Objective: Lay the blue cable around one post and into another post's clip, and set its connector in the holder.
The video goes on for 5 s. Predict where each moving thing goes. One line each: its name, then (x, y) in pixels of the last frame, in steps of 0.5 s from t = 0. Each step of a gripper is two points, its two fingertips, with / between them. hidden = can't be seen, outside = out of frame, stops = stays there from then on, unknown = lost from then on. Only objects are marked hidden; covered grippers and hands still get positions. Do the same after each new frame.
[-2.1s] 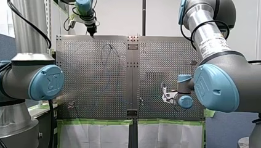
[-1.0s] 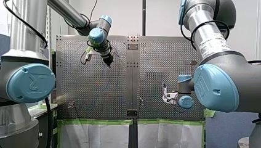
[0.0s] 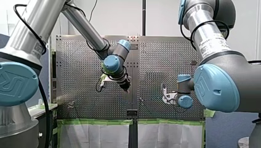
left gripper: (129, 92)/(128, 92) (137, 102)/(135, 103) (135, 108)/(133, 108) (136, 111)/(135, 114) (135, 107)/(134, 112) (134, 101)/(133, 107) (133, 95)/(133, 103) (132, 93)/(132, 100) (132, 93)/(132, 100) (133, 94)/(133, 100) (133, 98)/(133, 103)
right gripper: (173, 96)/(173, 98) (173, 96)/(173, 98) (173, 96)/(173, 98) (171, 97)/(171, 99) (167, 96)/(167, 98) (164, 90)/(164, 92) (162, 88)/(162, 90) (161, 89)/(161, 90) (159, 89)/(159, 91) (160, 90)/(160, 92) (163, 94)/(163, 95)

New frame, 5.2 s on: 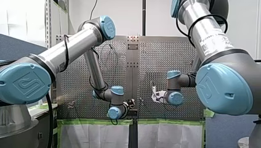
left gripper: (133, 100)/(133, 104) (135, 104)/(136, 110) (134, 103)/(134, 109) (132, 103)/(133, 108) (131, 102)/(132, 108) (131, 101)/(132, 107) (131, 101)/(132, 107) (131, 101)/(132, 107) stops
right gripper: (164, 95)/(164, 97) (168, 97)/(168, 99) (171, 99)/(171, 101) (174, 101)/(174, 102) (177, 102)/(177, 104) stops

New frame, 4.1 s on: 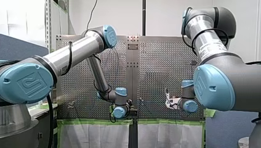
right gripper: (177, 101)/(177, 103) (178, 102)/(178, 103) (178, 102)/(178, 104) (179, 102)/(179, 104) (179, 105)/(179, 106) (179, 106)/(179, 108) (181, 105)/(181, 107) stops

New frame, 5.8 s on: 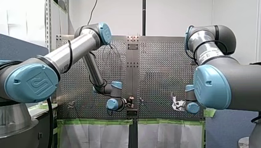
left gripper: (132, 97)/(131, 106) (134, 98)/(133, 106) (135, 96)/(135, 105) (137, 94)/(137, 103) (139, 94)/(139, 103) (143, 94)/(142, 103) (144, 94)/(143, 102) (145, 94)/(144, 103) (143, 98)/(142, 107) (143, 102)/(140, 111) (142, 100)/(139, 109)

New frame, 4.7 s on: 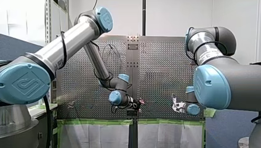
left gripper: (144, 102)/(140, 111) (140, 98)/(137, 107) (136, 94)/(133, 102) (129, 88)/(126, 96) (121, 82)/(119, 89) (114, 68)/(113, 75) (108, 56)/(107, 64) (105, 48)/(106, 55) (105, 48)/(107, 53) (104, 51)/(107, 55) (105, 52)/(107, 56)

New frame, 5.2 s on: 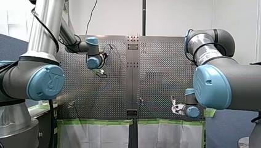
blue cable: (122, 85) (122, 85) (122, 85) (122, 85) (122, 84) (124, 82) (126, 81) (129, 79) stops
right gripper: (182, 108)/(182, 109) (182, 108)/(182, 109) (182, 108)/(182, 109) (182, 102)/(182, 104) (182, 93)/(182, 95) (183, 80)/(183, 81) (182, 68)/(182, 70) (185, 57)/(185, 59) (190, 56)/(190, 58) (194, 61)/(194, 63) (197, 60)/(197, 62)

